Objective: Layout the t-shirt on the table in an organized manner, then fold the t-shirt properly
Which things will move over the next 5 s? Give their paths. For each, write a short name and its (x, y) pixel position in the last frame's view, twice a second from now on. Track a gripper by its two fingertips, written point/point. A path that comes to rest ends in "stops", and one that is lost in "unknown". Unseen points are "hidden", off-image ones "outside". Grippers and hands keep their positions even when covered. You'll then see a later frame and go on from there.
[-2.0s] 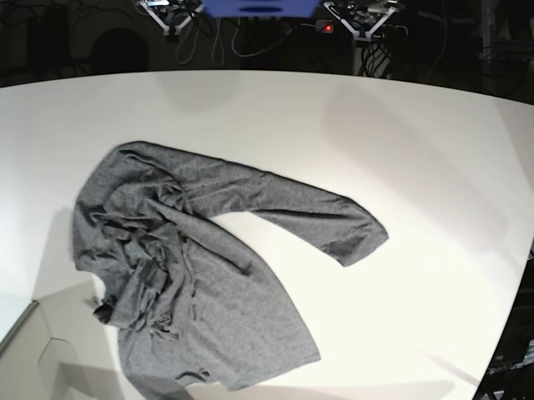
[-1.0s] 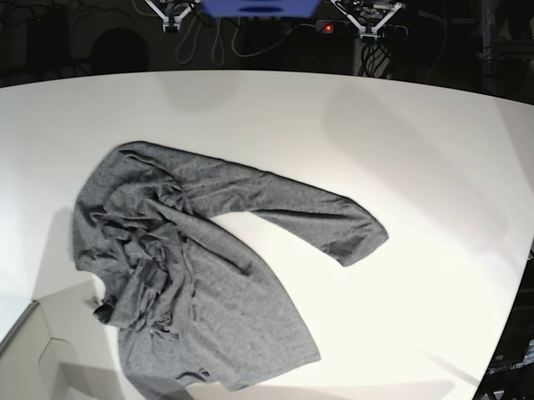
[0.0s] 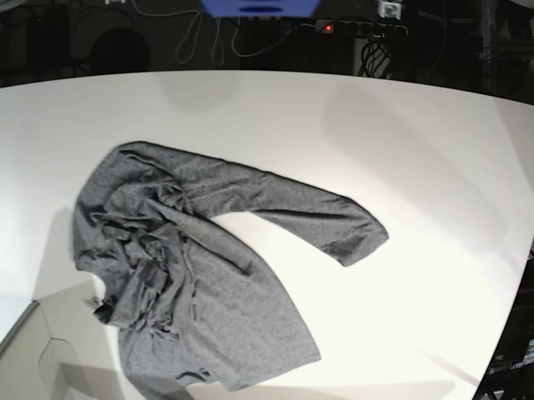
grey long-sleeve t-shirt: (202, 263) (202, 263) (202, 263) (202, 263) (202, 263) (202, 263) (202, 263) (202, 263) (203, 262) (208, 260) (214, 253)
robot's left gripper: outside (379, 49)/(378, 49) (413, 114)/(413, 114) (444, 185)/(428, 191) (420, 224)/(407, 233) (373, 234)/(358, 240) (391, 229)/(377, 236) (383, 227)/(376, 231) (397, 246)/(396, 246) (405, 180)/(404, 180) (450, 139)/(449, 139)
robot's right gripper: outside (55, 69)/(53, 68) (68, 136)/(67, 135) (104, 153)/(80, 154) (103, 154)/(79, 155) (103, 152)/(79, 153) (103, 152)/(79, 153) (103, 153)/(79, 154) (103, 151)/(79, 152) (103, 153)/(79, 154) (103, 160)/(79, 161)

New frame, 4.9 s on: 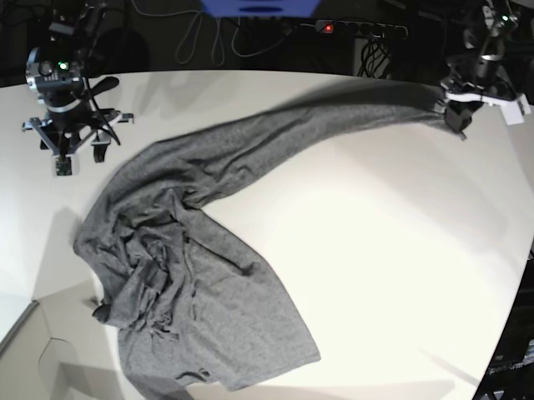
grey long-sleeve t-shirt: (214, 252) (215, 257) (213, 258) (212, 259) (213, 259) (214, 259) (213, 259) (212, 255) (208, 246) (204, 237) (202, 234)
robot's left gripper: (452, 131)/(452, 132) (463, 183)/(463, 183) (456, 166)/(455, 167) (440, 199)/(440, 200) (448, 200)/(448, 203) (475, 191)/(473, 207) (440, 191)/(434, 205) (444, 199)/(436, 213) (443, 241)/(436, 255) (415, 245)/(406, 259) (371, 279)/(360, 292)
robot's right gripper: (102, 157)/(78, 158) (114, 156)/(89, 158) (113, 157)/(89, 158) (116, 160)/(92, 161) (116, 159)/(92, 160) (116, 159)/(92, 160) (176, 172)/(152, 179) (175, 154)/(153, 160) (155, 108)/(132, 115) (144, 185)/(121, 188) (146, 153)/(124, 156)

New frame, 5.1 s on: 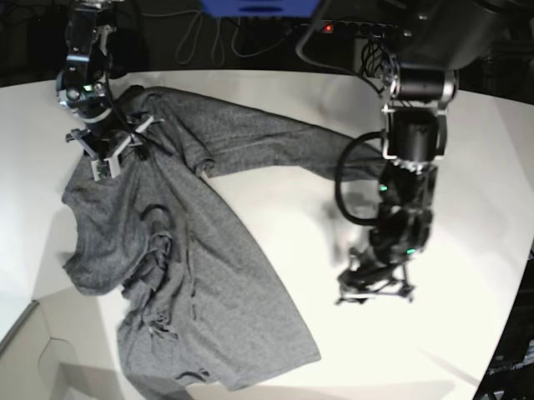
grey long-sleeve t-shirt: (201, 233) (199, 227) (199, 227) (199, 227) (199, 227) (202, 227) (203, 226) (204, 226) (205, 226) (216, 224) (229, 221)
robot's left gripper: (358, 287)/(345, 299) (311, 292)/(296, 302) (303, 283)/(288, 293) (283, 281)/(267, 289) (385, 268)/(369, 274) (459, 227)/(446, 237) (446, 248)/(434, 259) (378, 290)/(366, 303) (322, 284)/(310, 297) (317, 282)/(317, 282) (336, 301)/(336, 301)
robot's right gripper: (144, 148)/(123, 151) (129, 147)/(106, 151) (129, 146)/(106, 150) (125, 156)/(102, 160) (186, 242)/(161, 250) (241, 225)/(220, 233) (264, 170)/(243, 183) (201, 193)/(177, 202) (195, 173)/(171, 182) (193, 173)/(168, 182) (189, 172)/(165, 181)

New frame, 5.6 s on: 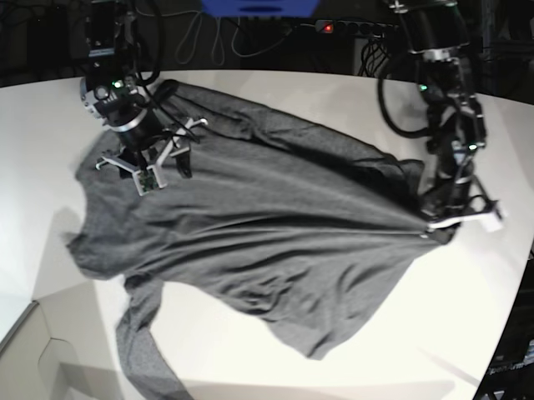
robot's left gripper: (441, 243)/(441, 244) (473, 261)/(473, 261) (307, 278)/(306, 277) (273, 274)/(271, 273) (281, 271)/(257, 251) (315, 263)/(288, 247) (301, 255)/(275, 238) (295, 245)/(283, 237) (288, 276)/(287, 275) (283, 299)/(279, 296) (298, 310)/(272, 294)

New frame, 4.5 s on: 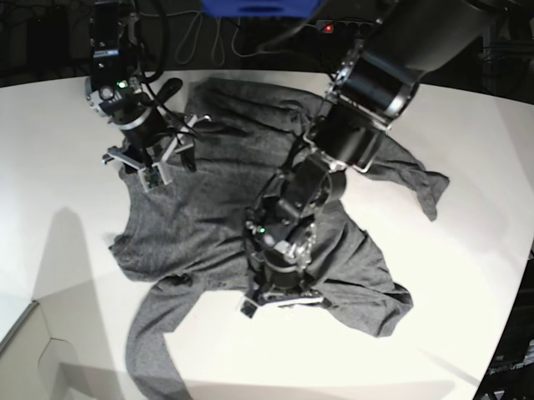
grey long-sleeve t-shirt: (253, 212) (253, 212) (251, 212) (248, 208) (244, 199) stops
robot's left gripper: (283, 299)/(279, 296) (298, 310)/(272, 294) (331, 276)/(301, 266) (282, 220)/(261, 198) (272, 250)/(254, 229) (273, 269)/(255, 251) (269, 262)/(252, 244) (257, 249)/(247, 240) (247, 292)/(246, 292) (254, 314)/(253, 314) (308, 330)/(307, 329)

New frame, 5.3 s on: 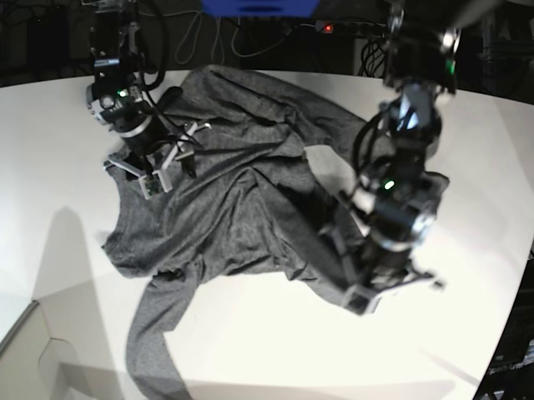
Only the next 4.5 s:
grey long-sleeve t-shirt: (247, 199) (259, 198) (260, 198) (261, 198) (256, 200) (253, 201) (253, 201) (248, 199) stops
robot's left gripper: (367, 290)/(366, 290) (441, 218)/(440, 218) (439, 198)/(438, 198) (451, 197)/(450, 196) (456, 188)/(455, 187) (451, 188)/(450, 187) (430, 199)/(429, 199) (429, 207)/(428, 207) (431, 222)/(430, 222) (427, 211)/(411, 206)
robot's right gripper: (193, 174)/(170, 182) (216, 212)/(187, 225) (299, 245)/(274, 260) (281, 246)/(269, 253) (250, 292)/(247, 293) (229, 304)/(226, 304) (207, 280)/(204, 281) (186, 255)/(176, 257) (181, 245)/(157, 250) (175, 211)/(151, 216)

